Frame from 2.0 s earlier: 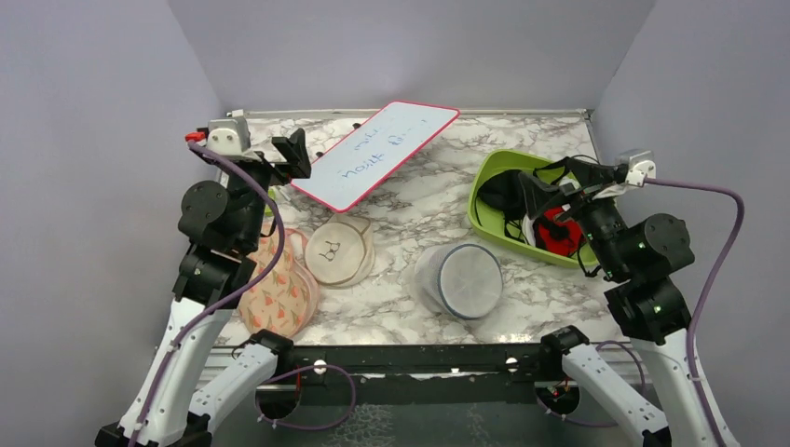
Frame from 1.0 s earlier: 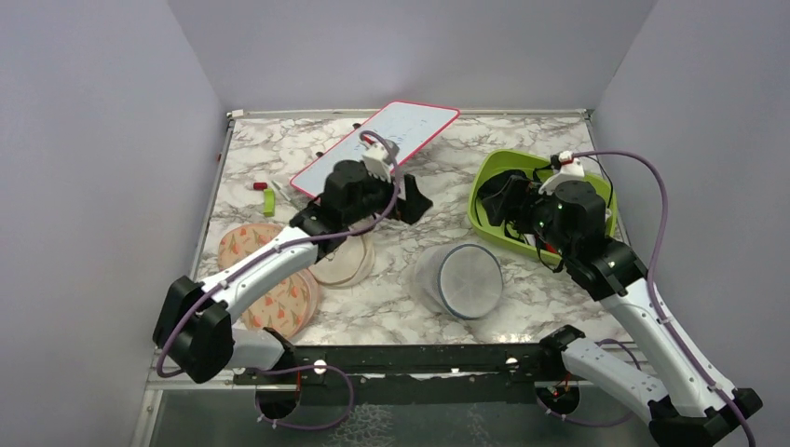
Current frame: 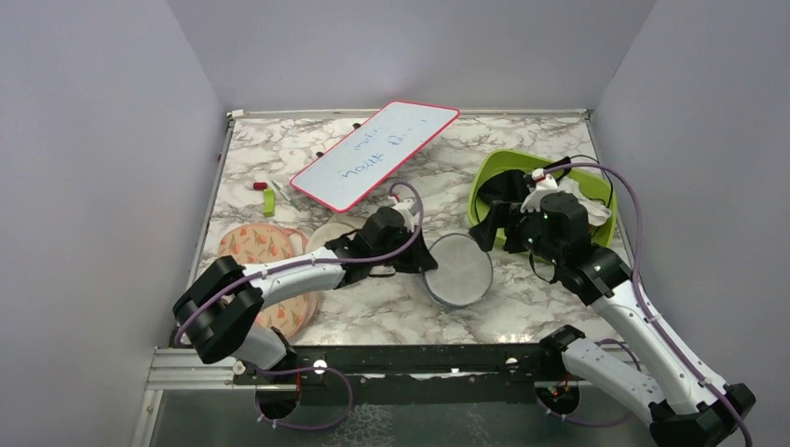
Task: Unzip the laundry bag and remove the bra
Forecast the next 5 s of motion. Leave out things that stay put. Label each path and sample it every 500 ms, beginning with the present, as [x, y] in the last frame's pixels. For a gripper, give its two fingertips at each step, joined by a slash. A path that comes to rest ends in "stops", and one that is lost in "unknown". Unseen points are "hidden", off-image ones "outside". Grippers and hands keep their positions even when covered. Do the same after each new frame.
white mesh laundry bag: [453, 272] [418, 250] [409, 247] stops
robot's left gripper: [436, 264]/[437, 264] [400, 246]/[401, 246] [393, 241]/[394, 241] [393, 240]/[394, 239] [393, 241]/[394, 241] [393, 242]/[394, 242] [393, 242]/[394, 242] [392, 244]/[392, 243] [382, 220]/[414, 230] [424, 247]/[444, 266] [426, 249]/[437, 260]
robot's right gripper: [471, 230]/[505, 227] [446, 266]/[465, 254] [453, 283]/[465, 268] [447, 282]/[454, 272] [436, 279]/[442, 268] [432, 276]/[434, 270] [435, 268]/[436, 264] [439, 262]/[439, 261] stops

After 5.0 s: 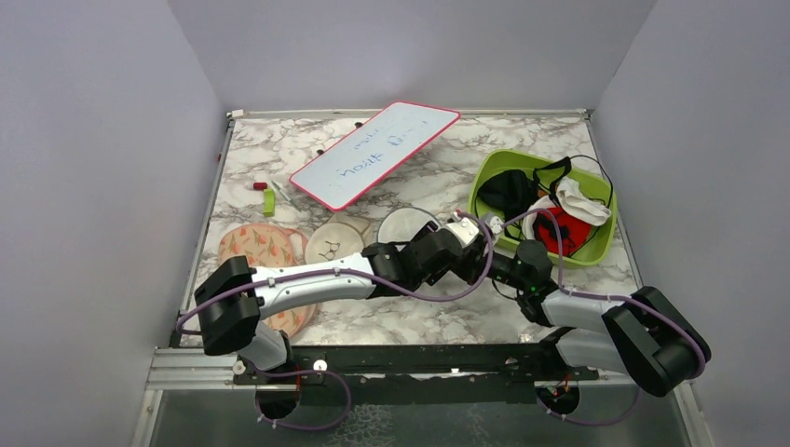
white mesh laundry bag: [409, 247] [410, 248] [411, 258] [417, 261] [426, 261] [434, 261] [435, 260] [436, 258] [434, 257] [433, 262] [430, 262]
robot's left gripper: [426, 250]/[437, 260] [431, 258]/[433, 260] [428, 271]/[429, 271] [426, 270]/[437, 285] [439, 251]/[462, 272] [441, 248]/[457, 261] [437, 243]/[453, 254] [448, 248]/[453, 252] [448, 249]/[448, 250] [434, 251]/[434, 252] [429, 254]/[435, 260]
robot's right gripper: [438, 260]/[439, 258] [439, 261]/[440, 259] [445, 251]/[446, 250] [447, 252]/[448, 251] [447, 246]/[448, 245] [453, 247]/[454, 246] [456, 250]/[458, 250] [457, 249]/[459, 248] [459, 243]/[460, 242] [459, 237]/[461, 236] [453, 235]/[455, 234]

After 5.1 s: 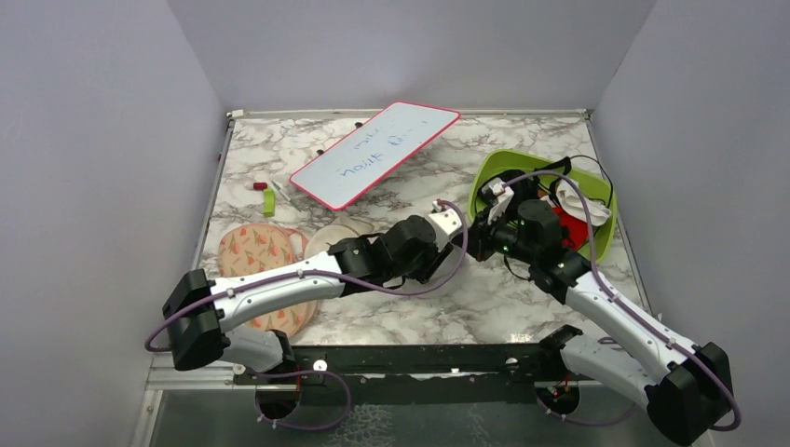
robot's left gripper: [431, 254]/[439, 262] [446, 247]/[452, 252] [446, 250]/[447, 251] [435, 250]/[436, 250] [429, 253]/[430, 253] [434, 247]/[443, 255] [442, 247]/[446, 250] [442, 246]/[442, 247] [429, 245]/[430, 245] [426, 245]/[427, 247] [424, 240]/[447, 262]

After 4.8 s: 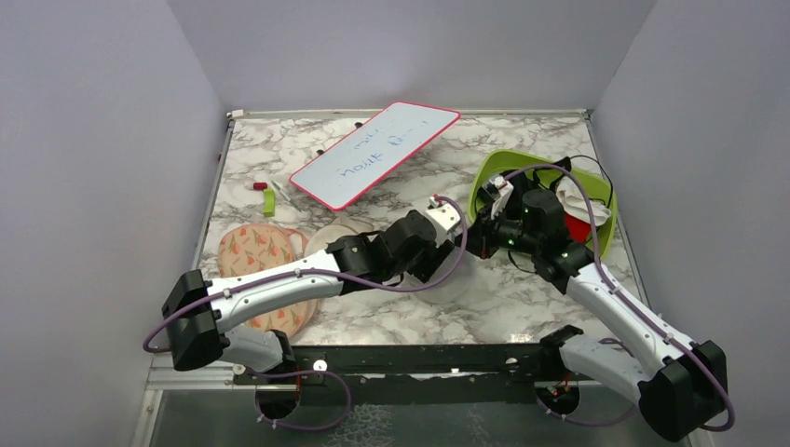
robot's left gripper: [422, 244]/[437, 258] [427, 239]/[455, 267] [422, 240]/[452, 268] [435, 242]/[454, 257] [440, 247]/[440, 248] [430, 234]/[431, 235] [436, 234]/[436, 234] [424, 240]/[426, 242] [423, 246]/[431, 256] [424, 244]/[425, 244] [422, 244]/[423, 245]

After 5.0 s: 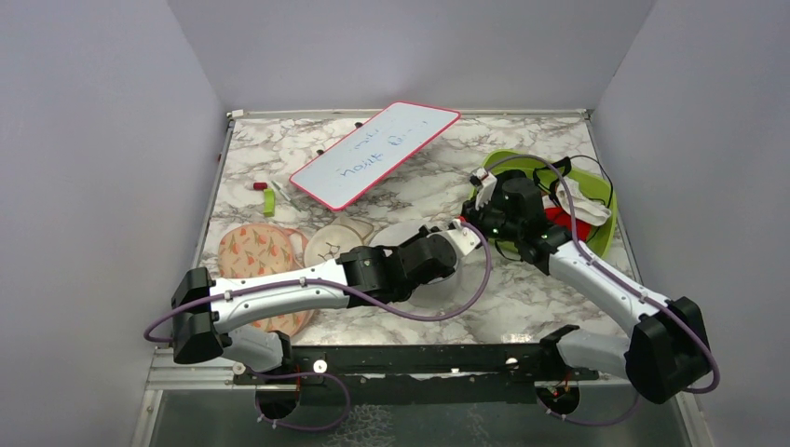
dark red bra: hidden hidden hidden hidden hidden [430, 268] [432, 256] stops
robot's left gripper: [422, 244]/[423, 245] [420, 243]/[420, 244] [421, 244]/[422, 245] [420, 243]/[421, 244] [420, 243]/[421, 244] [414, 213]/[435, 236] [421, 153]/[464, 181] [384, 156]/[429, 183] [370, 163]/[417, 186] [386, 170]/[428, 195] [381, 167]/[424, 190]
robot's right gripper: [444, 234]/[446, 232] [448, 235]/[462, 222] [431, 249]/[437, 231] [421, 248]/[426, 224] [419, 243]/[422, 226] [428, 224]/[429, 223] [449, 221]/[454, 221] [452, 212]/[473, 211] [433, 261]/[439, 259] [435, 238]/[454, 232] [432, 238]/[449, 231]

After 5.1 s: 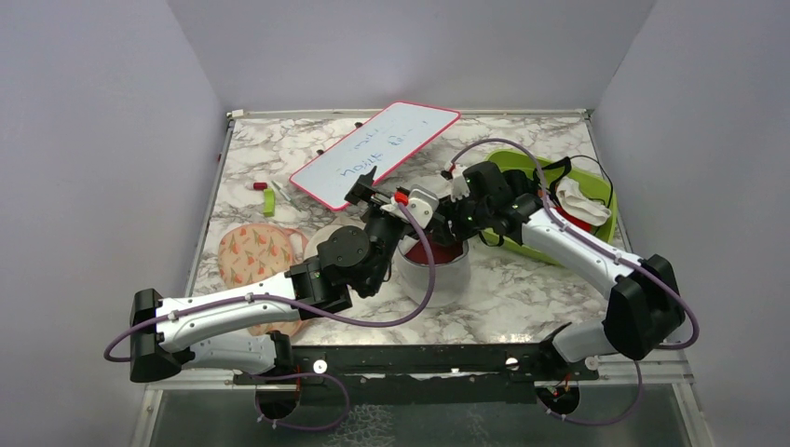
white mesh laundry bag: [434, 264] [433, 267] [427, 268] [423, 258] [424, 245] [424, 246] [420, 245] stops
dark red bra: [434, 254] [431, 254] [424, 255] [423, 244] [434, 226] [439, 227] [438, 211] [444, 193] [485, 151] [513, 162] [509, 179]
robot's right gripper: [432, 239]/[450, 231] [429, 248]/[443, 243] [428, 242]/[429, 241] [426, 228]/[428, 227] [425, 203]/[427, 202] [427, 203]/[429, 203] [436, 187]/[437, 186] [457, 165]/[459, 164] [517, 121]/[519, 121] [532, 130]/[534, 130] [535, 151]/[537, 151]

